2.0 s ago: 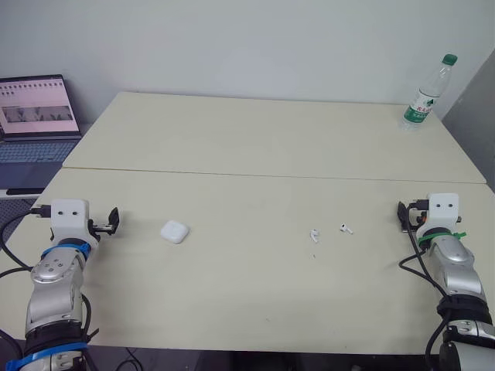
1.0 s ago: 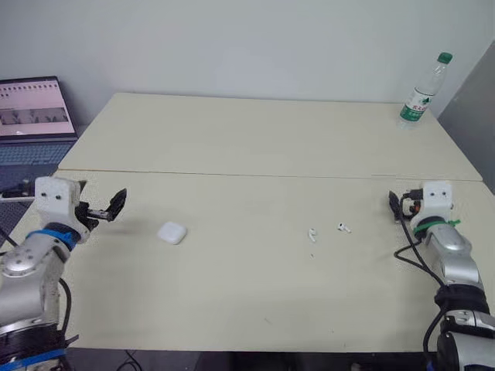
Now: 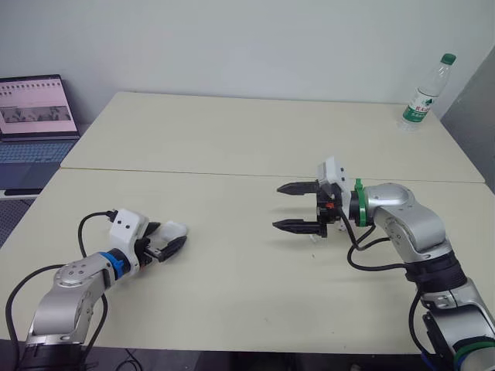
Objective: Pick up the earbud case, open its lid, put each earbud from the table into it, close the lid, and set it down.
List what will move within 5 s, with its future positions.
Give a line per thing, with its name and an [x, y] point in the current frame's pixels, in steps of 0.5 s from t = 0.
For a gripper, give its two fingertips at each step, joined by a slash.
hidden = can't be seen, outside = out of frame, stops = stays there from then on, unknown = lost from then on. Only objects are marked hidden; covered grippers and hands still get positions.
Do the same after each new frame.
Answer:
white earbud case: [174, 232] [202, 201] [228, 176] [241, 176] [246, 176] [264, 185] [253, 194] [242, 191] stops
left gripper: [161, 223]/[186, 237] [196, 188]/[213, 210] [227, 160]/[236, 189] [242, 161]/[244, 192] [248, 160]/[250, 192] [235, 157]/[241, 197] [234, 173]/[235, 199] [240, 181]/[238, 201] stops
right gripper: [272, 224]/[277, 190] [257, 207]/[266, 179] [243, 192]/[256, 170] [233, 189]/[250, 171] [231, 185]/[247, 174] [252, 193]/[264, 183] [243, 202]/[256, 189] [235, 200]/[249, 187] stops

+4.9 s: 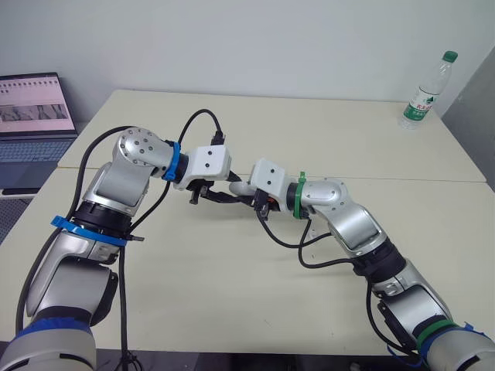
white earbud case: [242, 189] [241, 189] [243, 187] [243, 187] [255, 189] [267, 192] [255, 189] [248, 189] stops
left gripper: [243, 182]/[241, 200] [242, 175]/[239, 200] [242, 172]/[240, 198] [243, 173]/[240, 198] [243, 171]/[240, 197] [244, 170]/[241, 195] [246, 176]/[243, 194] [247, 179]/[245, 194] [246, 179]/[244, 194] [245, 181]/[243, 194] [244, 183]/[242, 196]
right gripper: [235, 198]/[248, 185] [234, 198]/[247, 185] [235, 195]/[248, 182] [236, 195]/[247, 181] [247, 197]/[258, 183] [258, 200]/[271, 187] [247, 198]/[260, 184] [240, 197]/[253, 183] [239, 196]/[252, 183] stops

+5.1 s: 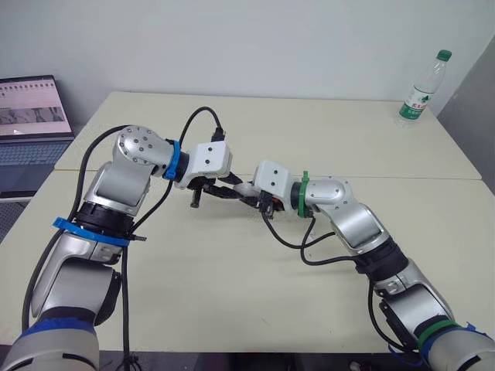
white earbud case: [246, 190] [248, 194] [252, 190] [248, 178] [245, 166] [244, 157] [244, 155] [244, 155] [244, 154] [248, 154] [253, 156]
white earbud: [314, 236] [314, 236] [314, 236] hidden hidden [314, 236] [314, 236] [314, 235] [350, 236] [419, 250] [444, 267]
left gripper: [244, 183]/[242, 196] [239, 188]/[245, 201] [243, 188]/[250, 199] [240, 179]/[249, 188] [238, 169]/[249, 177] [237, 162]/[249, 169] [237, 159]/[249, 166] [237, 158]/[249, 165] [238, 158]/[249, 165] [242, 159]/[253, 166] [246, 160]/[258, 167]
right gripper: [238, 199]/[249, 182] [248, 202]/[261, 166] [256, 204]/[272, 172] [277, 214]/[295, 188] [298, 223]/[319, 203] [306, 231]/[326, 217] [306, 236]/[321, 224] [306, 237]/[316, 227] [343, 238]/[346, 231] [414, 255]/[413, 246] [442, 273]/[438, 262]

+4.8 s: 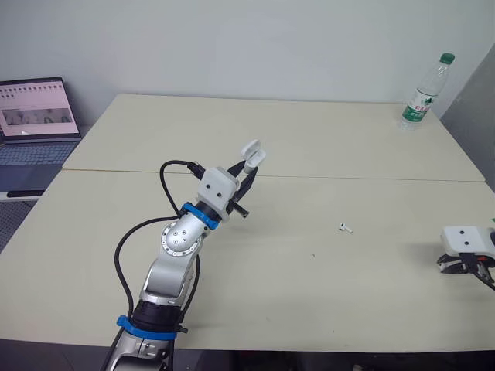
white earbud case: [253, 155] [252, 156] [251, 157] [251, 158] [258, 158] [261, 153] stops
white earbud: [443, 267] [446, 268] [448, 269] [447, 268] [346, 183] [277, 146] [266, 143] [263, 149] [262, 153] stops
left gripper: [247, 160]/[258, 167] [245, 161]/[257, 167] [244, 162]/[256, 168] [244, 162]/[256, 169] [251, 163]/[263, 169] [255, 159]/[268, 164] stops
right gripper: [440, 271]/[437, 263] [445, 275]/[440, 260] [447, 276]/[442, 260] [444, 274]/[441, 264] [343, 187]/[346, 178] [271, 149]/[278, 141] [259, 145]/[267, 139] [254, 152]/[269, 142] [284, 155]/[298, 142] [328, 198]/[338, 184] [343, 231]/[352, 216]

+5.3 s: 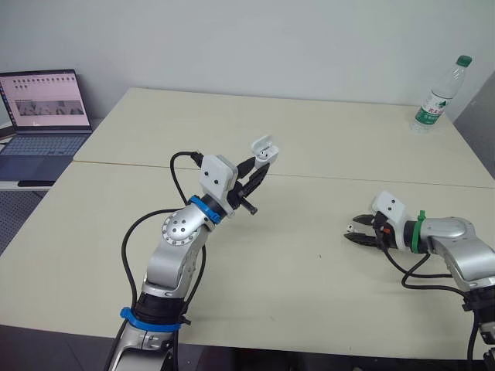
white earbud case: [265, 151] [265, 151] [268, 151] [266, 155] [265, 157] [265, 157] [270, 157] [276, 157] [282, 157] stops
white earbud: [262, 153] [262, 153] [265, 154] [264, 158] [262, 159] [262, 159] [267, 159] [274, 159] [280, 159] stops
white earbud: [353, 230] [352, 227] [422, 258] [459, 267] [462, 269] [463, 270] [413, 227] [351, 174] [300, 133] [294, 143] [292, 145]
left gripper: [257, 157]/[270, 163] [257, 156]/[269, 162] [259, 158]/[273, 163] [258, 162]/[271, 167] [257, 163]/[270, 168] [257, 163]/[270, 169] [262, 163]/[275, 169] [267, 163]/[281, 169] [273, 163]/[287, 169] stops
right gripper: [343, 235]/[352, 220] [343, 230]/[346, 223] [417, 263]/[416, 254] [454, 273]/[452, 264] [456, 275]/[452, 258] [459, 276]/[455, 261] [409, 232]/[408, 220] [345, 177]/[349, 167] [294, 135]/[300, 127] [288, 146]/[294, 137] [287, 148]/[293, 140]

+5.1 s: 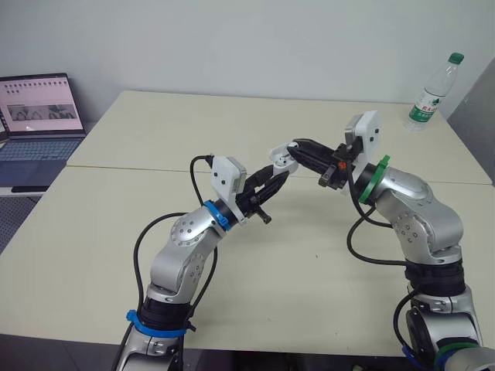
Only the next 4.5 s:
white earbud case: [284, 159] [287, 165] [290, 171] [293, 175] [295, 175] [294, 176] [289, 178] [285, 182] [280, 196] [274, 221]
white earbud: [282, 161] [285, 167] [288, 173] [290, 178] [291, 178] [292, 178] hidden hidden hidden hidden
white earbud: [292, 145] [295, 156] [297, 166] [299, 175] [300, 174] [302, 174] hidden hidden hidden hidden
left gripper: [275, 165]/[289, 172] [277, 170]/[291, 178] [280, 175]/[294, 184] [283, 179]/[296, 189] [284, 179]/[297, 188] [284, 178]/[297, 188] [279, 178]/[292, 187] [275, 180]/[287, 189] [272, 197]/[282, 202] [270, 220]/[276, 223]
right gripper: [287, 148]/[293, 140] [287, 149]/[292, 143] [287, 151]/[291, 145] [287, 153]/[291, 148] [288, 156]/[292, 152] [289, 160]/[293, 156] [285, 165]/[289, 161] [287, 170]/[291, 163] [304, 191]/[308, 167] [302, 246]/[305, 206]

